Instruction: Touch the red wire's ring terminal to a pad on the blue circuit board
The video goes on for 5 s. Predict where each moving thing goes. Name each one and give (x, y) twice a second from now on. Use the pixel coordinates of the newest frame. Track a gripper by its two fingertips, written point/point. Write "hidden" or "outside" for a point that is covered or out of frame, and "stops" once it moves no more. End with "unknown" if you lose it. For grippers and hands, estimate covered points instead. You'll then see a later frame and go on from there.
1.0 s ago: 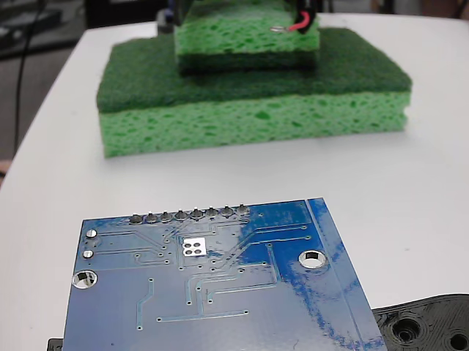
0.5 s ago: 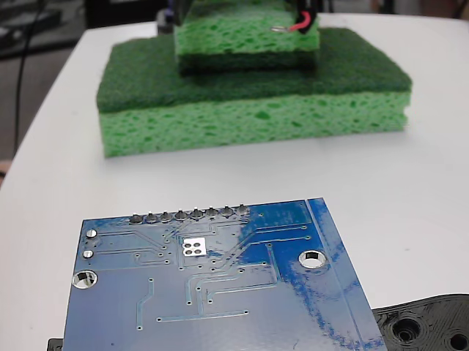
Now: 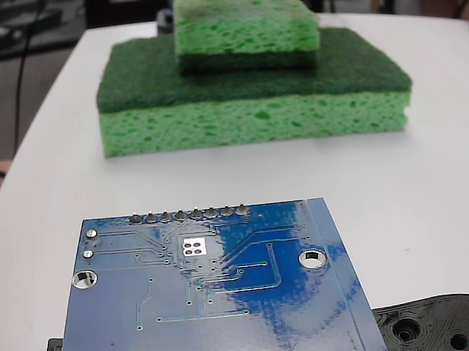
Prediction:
red wire with ring terminal: hidden hidden hidden (221, 126) (217, 149) (216, 177) (220, 197) (222, 203) hidden hidden hidden
black robot gripper: outside outside outside (28, 146)/(228, 83) (30, 168)/(223, 101) (35, 190)/(221, 124) (43, 207)/(223, 142) (44, 212)/(224, 147) outside outside outside

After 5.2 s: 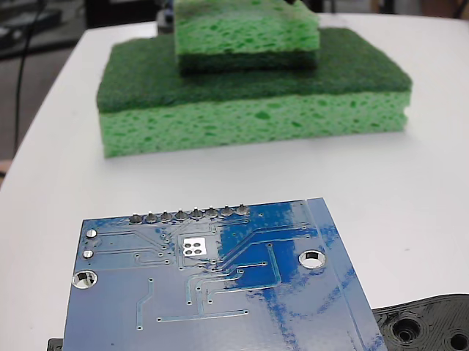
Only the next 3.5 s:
red wire with ring terminal: hidden hidden (285, 28) (291, 28) (297, 28) stops
black robot gripper: outside outside (171, 30)/(295, 33) (175, 28)/(300, 33) stops

